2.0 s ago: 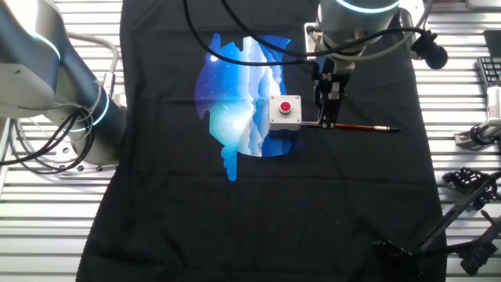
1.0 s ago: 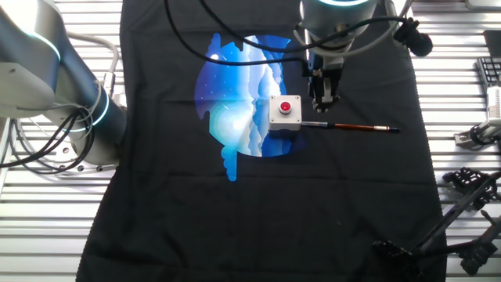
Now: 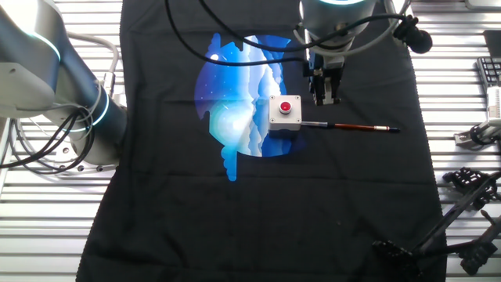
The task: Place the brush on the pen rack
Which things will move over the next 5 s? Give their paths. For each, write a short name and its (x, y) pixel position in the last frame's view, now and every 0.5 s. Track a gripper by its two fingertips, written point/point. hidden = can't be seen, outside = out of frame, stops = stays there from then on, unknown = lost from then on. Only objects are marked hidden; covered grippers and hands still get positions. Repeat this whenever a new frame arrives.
gripper: (320, 100)/(320, 100) (319, 100)/(319, 100) (320, 100)/(320, 100) (320, 100)/(320, 100) (320, 100)/(320, 100) (321, 100)/(321, 100) (333, 100)/(333, 100) (340, 106)/(340, 106) (342, 112)/(342, 112) (346, 119)/(346, 119) (349, 122)/(349, 122)

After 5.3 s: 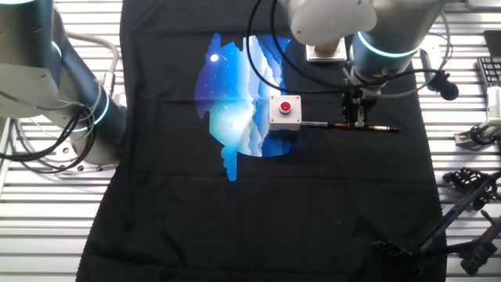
gripper: (348, 122)/(348, 122) (353, 120)/(353, 120) (354, 120)/(354, 120) (353, 120)/(353, 120) (354, 120)/(354, 120) (360, 118)/(360, 118) (365, 116)/(365, 116) (367, 120)/(367, 120) (369, 124)/(369, 124) stops

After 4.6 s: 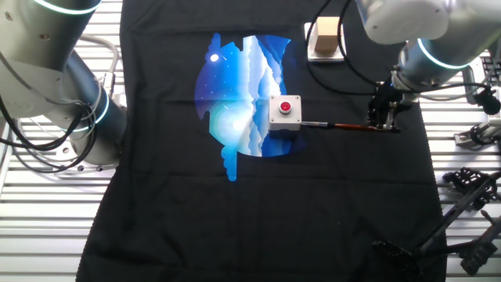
gripper: (368, 125)/(368, 125) (367, 126)/(367, 126) (365, 128)/(365, 128) (363, 128)/(363, 129) (362, 125)/(362, 132) (360, 126)/(361, 133) (360, 126)/(360, 133) (359, 126)/(360, 133) stops

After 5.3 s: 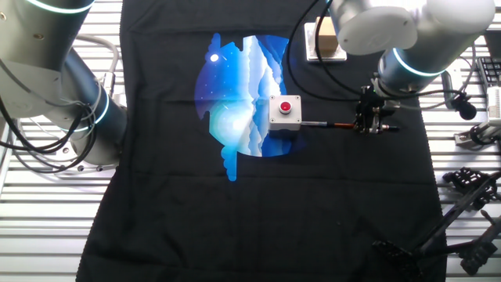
brown-handled calligraphy brush: (352, 126) (354, 123) (364, 116) (378, 109) (381, 105) (378, 104) stops
gripper: (358, 127)/(358, 129) (359, 124)/(359, 126) (370, 119)/(370, 121) (390, 108)/(391, 110) (386, 105)/(387, 107) stops

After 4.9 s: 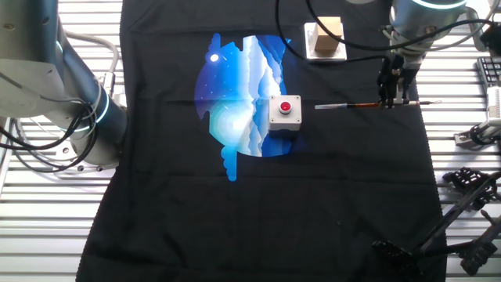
brown-handled calligraphy brush: (375, 105) (376, 107) (377, 109) (378, 111) (362, 116) (365, 112) (361, 110) (356, 112) (353, 120) (355, 128) (361, 135)
gripper: (382, 105)/(383, 107) (383, 104)/(384, 106) (383, 106)/(383, 108) (384, 110)/(385, 112) (371, 113)/(371, 115) (373, 111)/(374, 113) (369, 111)/(369, 113) (368, 110)/(367, 112) (360, 120)/(360, 122) (360, 129)/(360, 132) (366, 135)/(366, 137)

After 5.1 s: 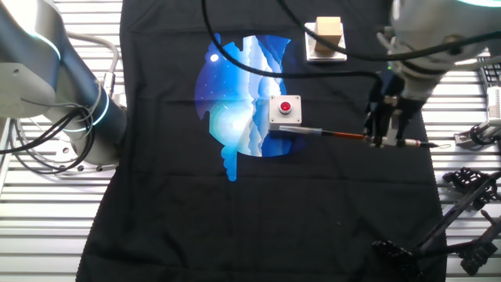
brown-handled calligraphy brush: (362, 136) (373, 137) (382, 145) (393, 149) (400, 155) (408, 162) (415, 165) (416, 166) (416, 167) (418, 169) (420, 172)
gripper: (370, 134)/(370, 137) (383, 135)/(383, 138) (393, 141)/(393, 144) (404, 145)/(404, 148) (409, 151)/(409, 154) (417, 159)/(417, 163) (423, 160)/(423, 164) (426, 162)/(426, 166) (425, 163)/(426, 166) (426, 165)/(427, 168) (428, 168)/(428, 171)

